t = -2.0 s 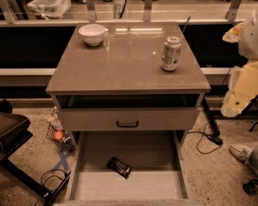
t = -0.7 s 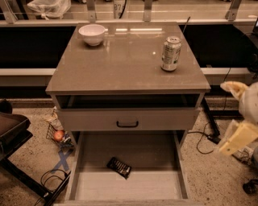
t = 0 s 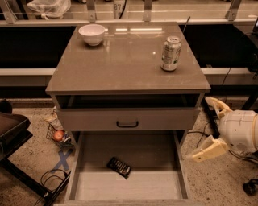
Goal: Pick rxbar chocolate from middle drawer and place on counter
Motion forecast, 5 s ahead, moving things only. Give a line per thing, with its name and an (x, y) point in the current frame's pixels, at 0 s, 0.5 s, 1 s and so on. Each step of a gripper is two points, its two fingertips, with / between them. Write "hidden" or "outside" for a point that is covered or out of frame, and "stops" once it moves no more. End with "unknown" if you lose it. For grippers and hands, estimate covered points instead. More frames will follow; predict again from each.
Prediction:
robot gripper with yellow fingers: (206, 99)/(189, 158) (205, 97)/(186, 156) (192, 108)/(171, 164) (170, 127)/(149, 177) (158, 136)/(137, 181) (154, 136)/(133, 180) (144, 139)/(123, 180) (136, 142)/(116, 180) (133, 144)/(113, 180) (133, 145)/(113, 182) (132, 148)/(113, 183)

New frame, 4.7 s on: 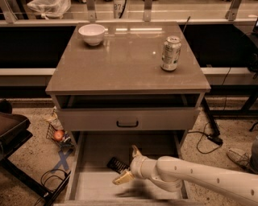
black rxbar chocolate bar: (119, 168) (119, 168) (119, 168) (119, 168) (119, 168) (119, 171) (125, 169) (133, 164) (144, 155) (150, 149) (148, 150)
robot gripper with yellow fingers: (133, 146)/(113, 182) (131, 148)/(113, 184) (130, 151)/(112, 186) (123, 155)/(111, 181) (117, 160)/(110, 177) (115, 164)/(110, 176) (120, 161)/(115, 173) (127, 155)/(123, 167) (137, 146)/(134, 159) (144, 140)/(141, 153) (142, 141)/(139, 154)

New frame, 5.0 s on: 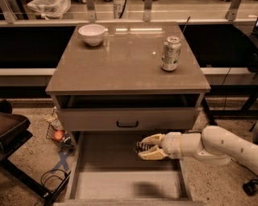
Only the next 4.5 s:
black rxbar chocolate bar: (148, 150) (147, 144) (149, 120) (146, 92) (140, 77) (131, 69) (116, 64) (100, 62) (96, 64) (94, 64)
robot gripper with yellow fingers: (142, 141)/(139, 154) (140, 133)/(137, 147) (140, 109)/(136, 124) (139, 82)/(133, 95) (133, 67)/(126, 79) (124, 59)/(118, 70) (109, 54)/(103, 64) (94, 53)/(88, 62) (89, 55)/(83, 64) (88, 56)/(82, 64)

